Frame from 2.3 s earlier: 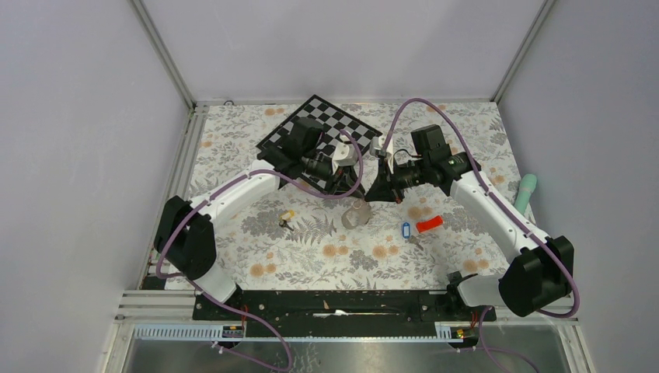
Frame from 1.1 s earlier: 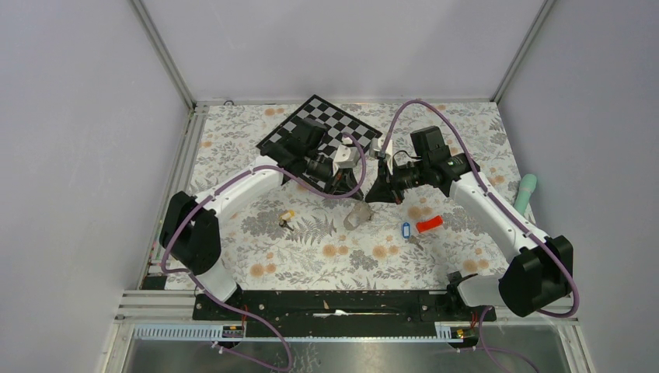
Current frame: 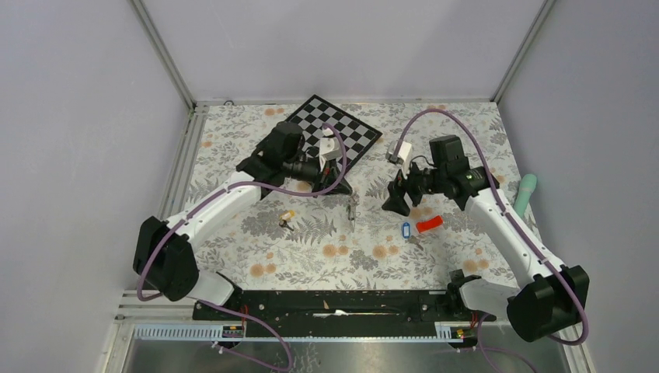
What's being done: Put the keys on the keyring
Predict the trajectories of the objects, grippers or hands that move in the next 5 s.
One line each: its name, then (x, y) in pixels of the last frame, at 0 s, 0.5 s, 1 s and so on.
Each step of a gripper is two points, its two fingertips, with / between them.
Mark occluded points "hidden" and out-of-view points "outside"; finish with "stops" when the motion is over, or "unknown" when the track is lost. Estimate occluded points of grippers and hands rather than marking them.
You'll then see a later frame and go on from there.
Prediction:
metal keyring with black tag: (351, 209) (346, 208) (341, 206) (336, 206) stops
key with blue tag: (410, 234) (410, 234) (410, 234) (409, 234) (403, 234) (395, 234) stops
robot's left gripper: (352, 191)/(352, 191) (337, 188)/(337, 188) stops
robot's right gripper: (383, 207)/(391, 188) (402, 234)/(411, 216) (409, 245)/(415, 232) (407, 240)/(412, 230) (400, 230)/(400, 230) (399, 229)/(400, 228) (399, 238)/(403, 225) (401, 238)/(402, 226) (401, 237)/(401, 232) stops

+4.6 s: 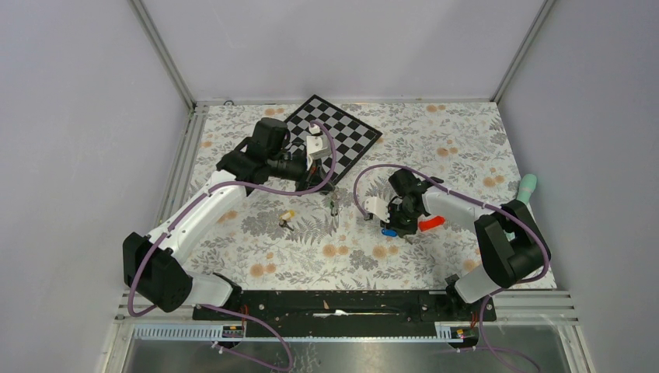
metal keyring with black tag: (334, 205) (333, 207) (332, 204) (335, 197) (341, 199) (342, 204) (345, 206) (345, 207) (344, 207) (347, 208) (351, 207)
key with blue tag: (395, 234) (394, 232) (392, 230) hidden (355, 192) (354, 195) (353, 198) (351, 200) stops
robot's left gripper: (335, 188)/(335, 188) (334, 188)/(334, 188) (333, 183)/(333, 183) (338, 177)/(338, 177) (345, 181)/(345, 181) (348, 185)/(348, 185) (347, 187)/(347, 187) (347, 188)/(347, 188) (345, 188)/(345, 189) (351, 187)/(351, 187) (354, 187)/(354, 187)
robot's right gripper: (400, 234)/(400, 234) (399, 234)/(399, 234) (394, 224)/(394, 224) (371, 196)/(371, 196) (356, 187)/(356, 187) (351, 187)/(351, 187) (350, 190)/(350, 190) (350, 191)/(350, 191) (350, 195)/(352, 190) stops

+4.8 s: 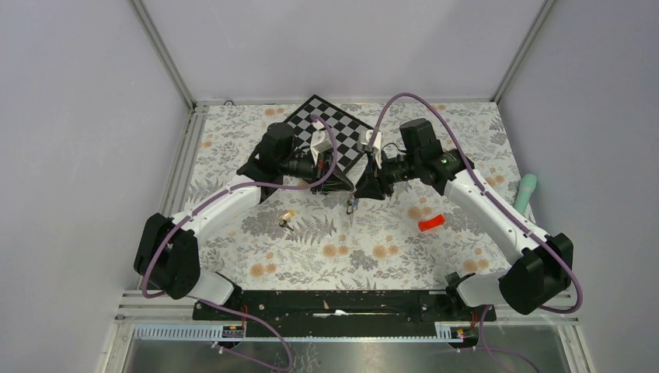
robot's right gripper: (354, 195)/(355, 188) (356, 198)/(357, 188) (358, 196)/(359, 189) (355, 192)/(356, 189) (354, 191)/(354, 191) (363, 193)/(363, 193) (364, 193)/(364, 193) (364, 193)/(364, 193) (364, 193)/(365, 192) (365, 188)/(368, 178) (362, 190)/(363, 182)

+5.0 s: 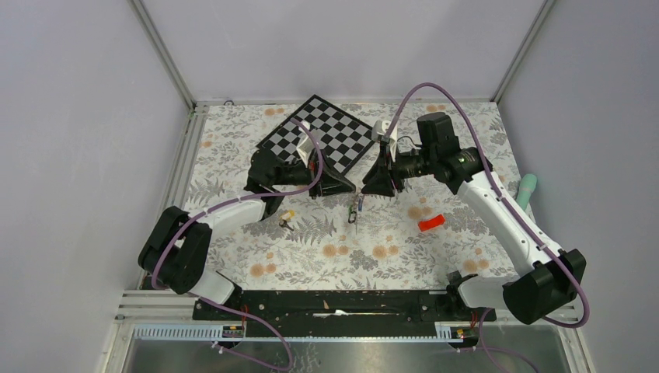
robot's left gripper: (356, 187)/(356, 188) (356, 186)/(356, 186) (356, 186)/(356, 186) (356, 186)/(356, 186) (358, 171)/(358, 184) (362, 189)/(360, 199) (362, 197)/(362, 197) stops
robot's right gripper: (361, 190)/(362, 182) (361, 194)/(361, 186) (358, 192)/(358, 189) (358, 192)/(358, 192) (361, 200)/(361, 200) (363, 201)/(363, 201) (364, 200)/(364, 200) (364, 204)/(366, 198) (365, 205)/(365, 205) (361, 206)/(361, 206) (362, 207)/(363, 199)

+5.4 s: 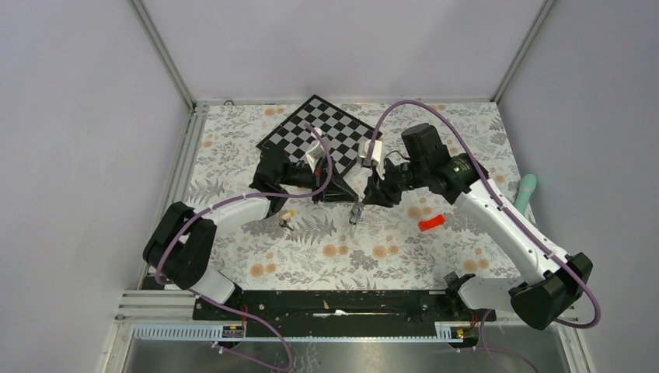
robot's left gripper: (358, 198)/(358, 198) (358, 198)/(358, 198) (359, 191)/(358, 196) (358, 181)/(356, 193) (362, 186)/(360, 192) (363, 189)/(361, 195) (362, 193)/(362, 193) (357, 195)/(357, 195) stops

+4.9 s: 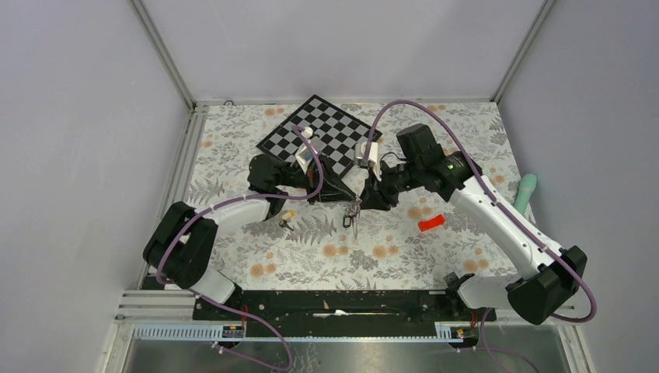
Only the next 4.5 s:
robot's left gripper: (356, 198)/(356, 198) (356, 198)/(356, 198) (356, 198)/(356, 198) (356, 197)/(356, 197) (358, 177)/(356, 187) (362, 185)/(359, 195) (363, 187)/(361, 194) (363, 190)/(362, 193) (362, 192)/(362, 192) (357, 193)/(357, 193)
robot's right gripper: (360, 206)/(360, 198) (362, 203)/(362, 195) (359, 202)/(359, 195) (358, 200)/(358, 200) (365, 193)/(365, 193) (366, 193)/(366, 193) (365, 193)/(365, 193) (365, 193)/(365, 193) (364, 194)/(364, 194) (366, 201)/(368, 192)

